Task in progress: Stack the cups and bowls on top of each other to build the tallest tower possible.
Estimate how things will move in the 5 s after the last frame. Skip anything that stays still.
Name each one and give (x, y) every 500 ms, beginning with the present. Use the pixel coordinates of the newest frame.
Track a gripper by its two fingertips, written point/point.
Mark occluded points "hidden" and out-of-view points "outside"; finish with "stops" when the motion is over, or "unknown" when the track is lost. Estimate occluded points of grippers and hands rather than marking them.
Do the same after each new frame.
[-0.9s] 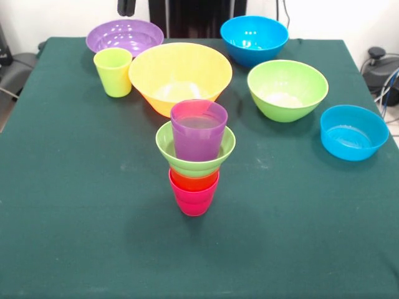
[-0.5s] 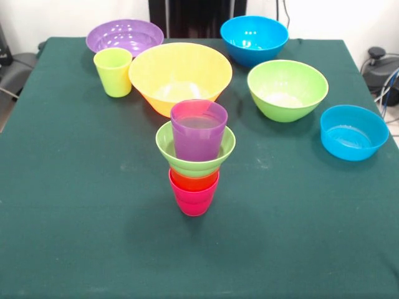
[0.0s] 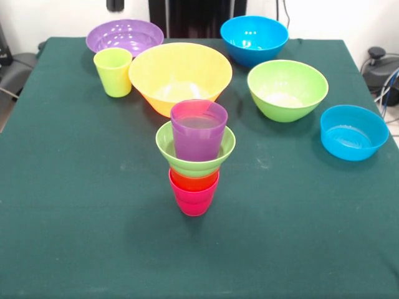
gripper: (111, 9)/outside (115, 62)/(90, 44) (122, 99)/(100, 81) (126, 109)/(105, 92) (131, 101)/(112, 84) (139, 95)/(122, 79) (141, 85)/(125, 69) (136, 70)/(121, 55) (114, 67)/(102, 51) (102, 66)/(91, 51) (111, 64)/(101, 49)

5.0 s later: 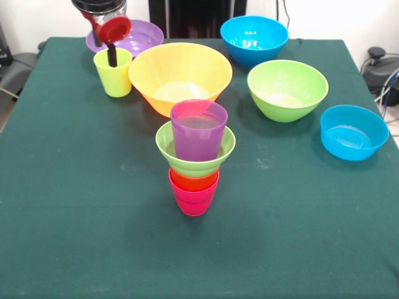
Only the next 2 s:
gripper: (111, 64)/(101, 49) (116, 71)/(106, 56) (113, 80)/(103, 66) (114, 79)/(104, 64) (121, 74)/(111, 59)

